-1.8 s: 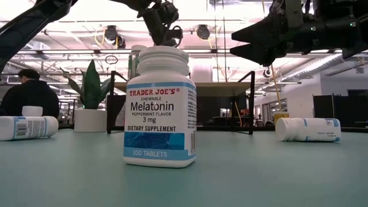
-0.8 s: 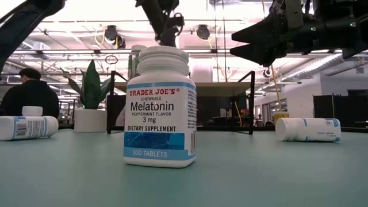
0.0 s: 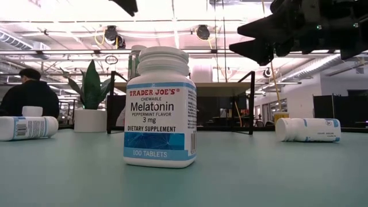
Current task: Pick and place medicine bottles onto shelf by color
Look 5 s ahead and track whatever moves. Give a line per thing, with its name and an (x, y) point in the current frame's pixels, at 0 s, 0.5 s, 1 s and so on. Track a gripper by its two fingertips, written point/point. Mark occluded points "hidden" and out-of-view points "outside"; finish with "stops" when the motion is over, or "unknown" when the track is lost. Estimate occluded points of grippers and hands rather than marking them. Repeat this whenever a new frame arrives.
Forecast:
white melatonin bottle with blue label: (308, 130) (308, 130) (308, 130) (308, 130) (308, 130) (309, 130) (302, 126) (269, 103) (236, 79) (212, 67) (203, 71)
robot's left gripper: (134, 16)/(137, 12) (113, 45)/(115, 40) (150, 48)/(146, 39) (158, 76)/(152, 72) (160, 82)/(158, 78) (162, 83)/(161, 80) (163, 82)/(161, 81) (164, 84)/(163, 81) (169, 70)/(171, 59) (169, 69)/(173, 55) (169, 71)/(173, 55)
robot's right gripper: (238, 31)/(230, 47) (237, 32)/(231, 47) (237, 40)/(230, 54) (225, 65)/(216, 71) (305, 86)/(284, 94) (329, 99)/(310, 105) (333, 126)/(312, 128) (289, 118)/(285, 119) (250, 74)/(251, 76) (210, 71)/(215, 64) (203, 83)/(208, 74)

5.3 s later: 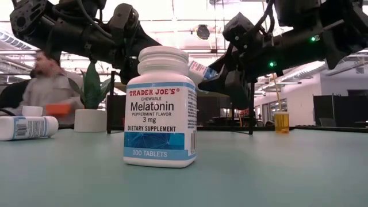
white melatonin bottle with blue label: (197, 74) (190, 70) (190, 70) (189, 69) (189, 69) (189, 68) (189, 68) (189, 69) stops
robot's left gripper: (169, 70)/(173, 54) (170, 67)/(177, 52) (176, 64)/(180, 53) (175, 65)/(179, 56) (174, 69)/(179, 56) (173, 70)/(180, 54) (176, 76)/(181, 65) (178, 71)/(184, 60) stops
robot's right gripper: (201, 87)/(206, 74) (197, 85)/(201, 71) (197, 83)/(201, 70) (196, 83)/(201, 70) (196, 83)/(200, 69) (196, 81)/(200, 68) (195, 80)/(200, 67) (196, 82)/(200, 69) (196, 83)/(201, 69) (195, 82)/(201, 71) (196, 79)/(201, 72)

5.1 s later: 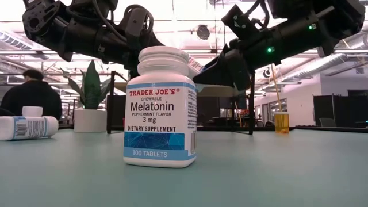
white melatonin bottle with blue label: (186, 70) (192, 62) (192, 59) (193, 59) (196, 59) (192, 53) (192, 58) (190, 59) (189, 65) (187, 69) hidden
robot's left gripper: (180, 69)/(184, 61) (176, 75)/(184, 61) (195, 71)/(207, 49) (196, 69)/(205, 55) (196, 56)/(205, 38) (196, 59)/(204, 45) (194, 69)/(200, 62) (194, 68)/(192, 64) (192, 76)/(190, 73) (191, 79)/(190, 76) (188, 85)/(187, 80)
robot's right gripper: (196, 79)/(201, 72) (200, 74)/(206, 67) (194, 60)/(203, 57) (196, 66)/(204, 60) (203, 65)/(212, 59) (196, 57)/(203, 55) (201, 56)/(207, 60) (193, 14)/(192, 34) (172, 40)/(174, 56) (178, 59)/(178, 68) (181, 64)/(180, 71)

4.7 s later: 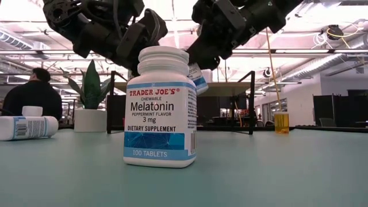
white melatonin bottle with blue label: (185, 71) hidden hidden hidden hidden (185, 83) (180, 65) hidden hidden hidden hidden
robot's left gripper: (189, 84)/(188, 80) (180, 99)/(177, 95) (178, 103)/(177, 99) (179, 102)/(178, 98) (180, 101)/(178, 97) (175, 102)/(177, 99) (153, 84)/(155, 81) (139, 83)/(138, 79) stops
robot's right gripper: (181, 64)/(181, 71) (184, 54)/(182, 66) (176, 65)/(177, 74) (170, 74)/(170, 84) (173, 79)/(173, 84) (177, 77)/(176, 83) (179, 45)/(181, 48) (165, 44)/(168, 47) (165, 64)/(167, 66) (166, 65)/(169, 67) (166, 58)/(168, 60)

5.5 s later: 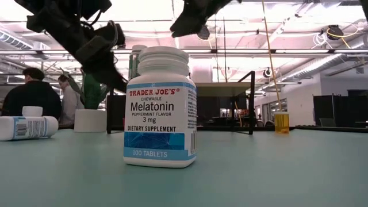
white melatonin bottle with blue label: (160, 108) (160, 108) (160, 108) (160, 108) (160, 108) (163, 106) (166, 107) (171, 103) (179, 96) (183, 94) (183, 95)
robot's left gripper: (129, 92)/(130, 90) (67, 117)/(69, 117) (120, 82)/(112, 66) (147, 109)/(114, 109) (156, 115)/(103, 109) (174, 104)/(125, 90) (180, 90)/(147, 73) (189, 131)/(170, 138) (193, 129)/(189, 130) (190, 113)/(190, 111) (188, 113)/(190, 113)
robot's right gripper: (172, 30)/(174, 36) (191, 51)/(189, 57) (202, 57)/(198, 64) (199, 59)/(197, 63) (199, 62)/(198, 67) (205, 73)/(204, 79) (221, 66)/(217, 76) (223, 59)/(218, 68) (226, 53)/(219, 65) (224, 21)/(207, 43) (189, 61)/(177, 77)

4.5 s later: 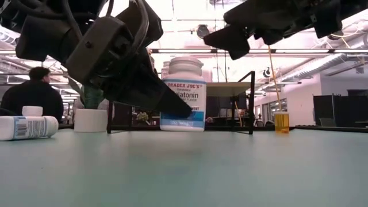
white melatonin bottle with blue label: (183, 94) (183, 95) (184, 95) (186, 95) (188, 95) (182, 70) (176, 44) (168, 48) (166, 66) (166, 70) (166, 70)
robot's left gripper: (190, 113)/(190, 111) (188, 113)/(190, 113) (188, 111)/(191, 110) (190, 107)/(195, 105) (184, 116)/(193, 111) (167, 111)/(175, 104) (158, 124)/(168, 121) stops
robot's right gripper: (224, 21)/(207, 43) (189, 61)/(177, 77) (183, 67)/(177, 79) (182, 77)/(179, 83) (185, 76)/(181, 83) (190, 46)/(187, 54) (173, 29)/(173, 34) (165, 39)/(167, 40) (162, 60)/(164, 60) (164, 61)/(166, 63) (164, 62)/(166, 64)

